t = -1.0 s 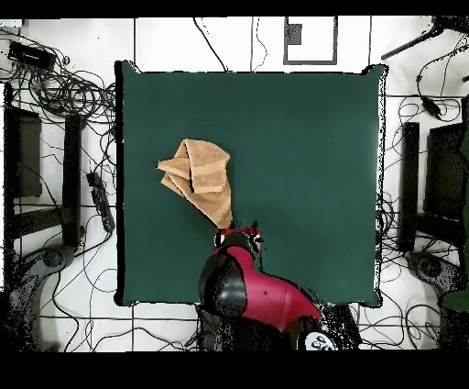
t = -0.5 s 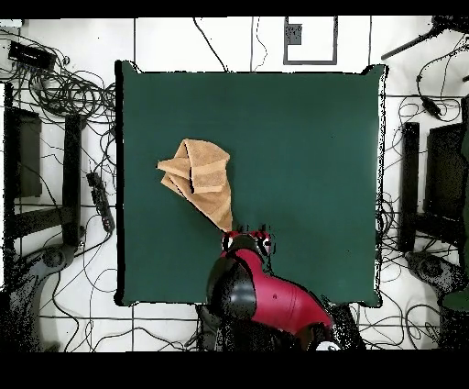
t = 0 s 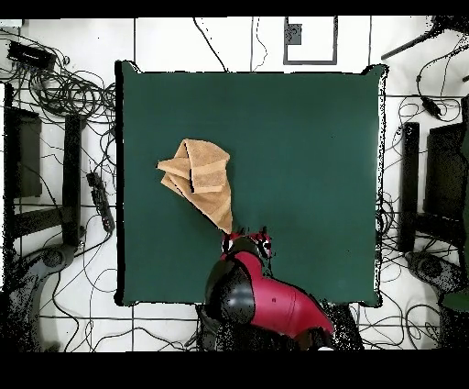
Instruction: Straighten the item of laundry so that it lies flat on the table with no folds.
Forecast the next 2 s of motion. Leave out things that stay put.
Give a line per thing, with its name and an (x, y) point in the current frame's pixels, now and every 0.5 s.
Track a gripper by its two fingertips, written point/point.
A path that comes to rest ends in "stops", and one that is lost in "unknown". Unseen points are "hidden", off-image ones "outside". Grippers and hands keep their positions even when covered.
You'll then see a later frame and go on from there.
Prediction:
red and black robot gripper: (243, 230)/(263, 230) (228, 227)/(249, 228) (216, 221)/(237, 223) (214, 216)/(233, 221) (217, 211)/(234, 219)

